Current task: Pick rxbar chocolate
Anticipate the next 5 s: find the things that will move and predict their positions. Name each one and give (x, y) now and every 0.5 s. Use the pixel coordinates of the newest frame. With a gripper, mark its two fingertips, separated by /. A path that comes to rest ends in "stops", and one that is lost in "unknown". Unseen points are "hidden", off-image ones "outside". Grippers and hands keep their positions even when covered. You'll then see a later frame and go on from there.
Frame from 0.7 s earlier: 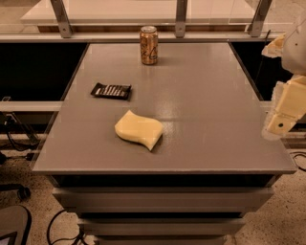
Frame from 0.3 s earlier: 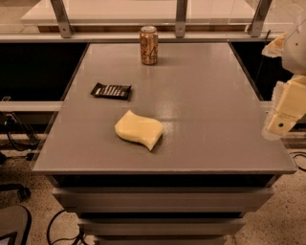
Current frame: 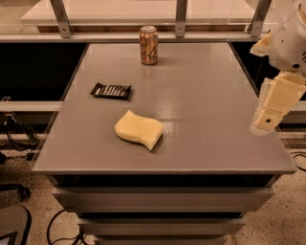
robot gripper: (258, 133)/(252, 52) (220, 123)/(214, 52) (196, 115)/(189, 51) (178, 107)/(171, 48) (160, 100)/(153, 45) (142, 90)/(136, 41) (128, 92)/(125, 45) (119, 101)/(118, 54) (113, 114)/(113, 68) (110, 119)/(112, 75) (109, 114)/(111, 81)

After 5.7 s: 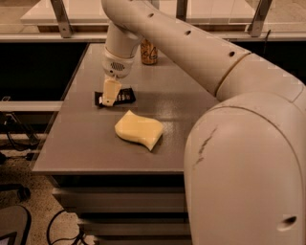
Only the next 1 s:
black rxbar chocolate bar: (115, 98) (115, 92) (110, 75)
robot gripper: (108, 105)/(110, 92) (107, 99)/(110, 87) (103, 83)/(106, 71)

